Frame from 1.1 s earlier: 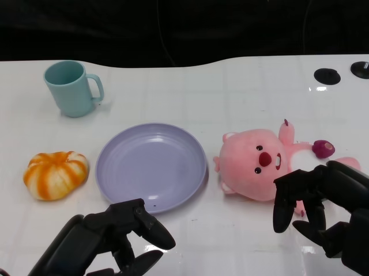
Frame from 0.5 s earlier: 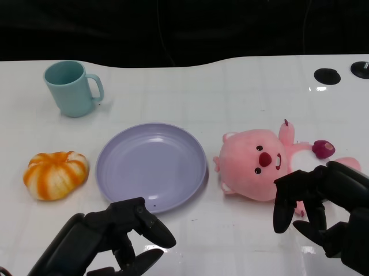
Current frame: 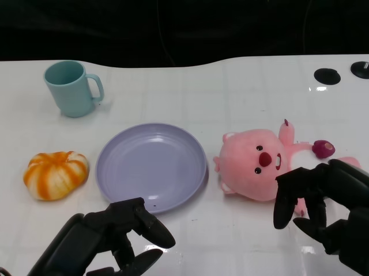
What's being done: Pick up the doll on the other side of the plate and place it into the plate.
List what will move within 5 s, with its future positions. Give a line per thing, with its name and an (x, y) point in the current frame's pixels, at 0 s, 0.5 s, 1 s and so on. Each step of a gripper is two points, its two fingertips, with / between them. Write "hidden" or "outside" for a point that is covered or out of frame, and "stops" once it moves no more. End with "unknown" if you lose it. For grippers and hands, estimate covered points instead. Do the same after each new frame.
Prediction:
pink plush doll: (277, 166) (277, 166) (277, 166) (277, 166) (277, 165) (276, 158) (274, 150) (269, 147) (259, 151) (266, 146) (271, 125)
left gripper: (162, 251)/(174, 244) (160, 251)/(173, 245) (158, 252)/(170, 246) (156, 251)/(168, 245) (156, 251)/(168, 245) (155, 254)/(167, 247) (156, 263)/(168, 255) (154, 272)/(168, 264) (153, 268)/(167, 261) stops
right gripper: (293, 220)/(278, 228) (290, 202)/(273, 165) (295, 188)/(292, 125) (296, 186)/(296, 130) (292, 187)/(293, 144) (286, 175)/(284, 141) (284, 165)/(281, 133) (279, 165)/(275, 130) (270, 168)/(263, 132) (276, 162)/(271, 127) (279, 141)/(278, 106)

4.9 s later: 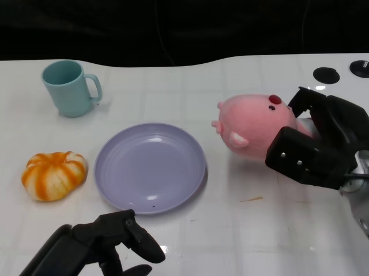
pink plush doll: (280, 130) (235, 104) (182, 122) (155, 134) (157, 151) (159, 158) stops
left gripper: (151, 267)/(164, 259) (165, 271)/(178, 263) (174, 270)/(188, 264) (177, 269)/(193, 265) (178, 268)/(194, 264) (177, 265)/(193, 261) (176, 262)/(192, 258) (171, 259)/(187, 255) (162, 256)/(177, 251) (161, 260)/(175, 253) (160, 262)/(174, 256)
right gripper: (287, 146)/(288, 112) (244, 121)/(239, 81) (193, 137)/(186, 98) (167, 146)/(160, 109) (168, 157)/(153, 109) (184, 168)/(164, 117) (207, 177)/(186, 132) (237, 189)/(217, 158) (276, 204)/(261, 202) (284, 220)/(269, 225) (284, 225)/(270, 230)

